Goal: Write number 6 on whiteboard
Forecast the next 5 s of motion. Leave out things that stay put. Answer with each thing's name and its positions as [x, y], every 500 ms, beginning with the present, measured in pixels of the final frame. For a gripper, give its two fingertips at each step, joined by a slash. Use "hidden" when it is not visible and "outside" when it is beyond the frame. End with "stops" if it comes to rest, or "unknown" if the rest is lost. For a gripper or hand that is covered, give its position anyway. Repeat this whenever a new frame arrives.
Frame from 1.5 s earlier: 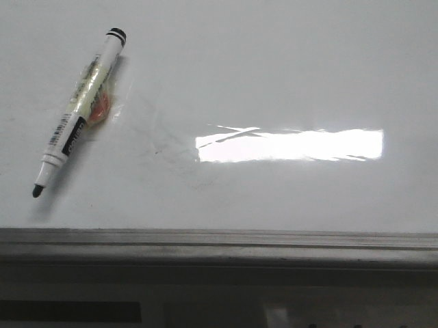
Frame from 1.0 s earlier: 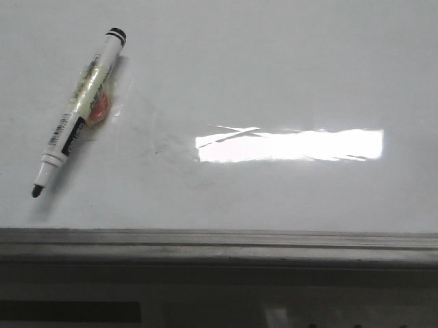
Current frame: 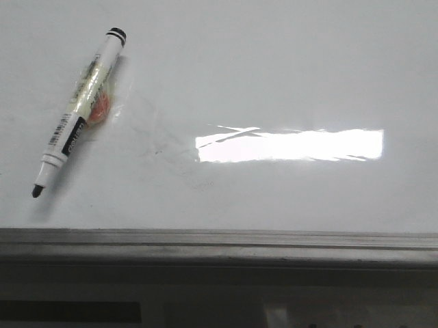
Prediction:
white marker with taped red magnet: [80, 111] [80, 111] [80, 111] [80, 111] [80, 111] [80, 111] [81, 111] [87, 114] [107, 120] [134, 103] [161, 86]
left gripper: outside outside outside outside outside outside [71, 124]/[49, 127] [93, 153]/[69, 144] [103, 159]/[81, 148] [134, 148]/[110, 130] [165, 138]/[139, 112]

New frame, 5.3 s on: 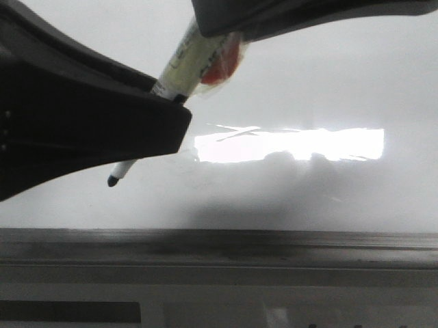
white marker with taped red magnet: [178, 75] [195, 81] [222, 31] [215, 21] [185, 38] [160, 51] [159, 49] [155, 49] [138, 51] [113, 92] [103, 118]
left gripper: [183, 131]/[156, 101] [129, 31]/[96, 27] outside outside outside [143, 113]/[111, 84] [147, 109]/[128, 91] [150, 113]/[124, 90] [140, 115]/[113, 97] [126, 136]/[96, 127] [118, 118]/[74, 132]
right gripper: [201, 19]/[224, 23] [213, 27]/[236, 31] outside outside outside [168, 0]/[196, 5] [168, 0]/[196, 3] [164, 0]/[193, 4] [186, 4]/[198, 0] [222, 11]/[220, 0] [226, 13]/[228, 0]

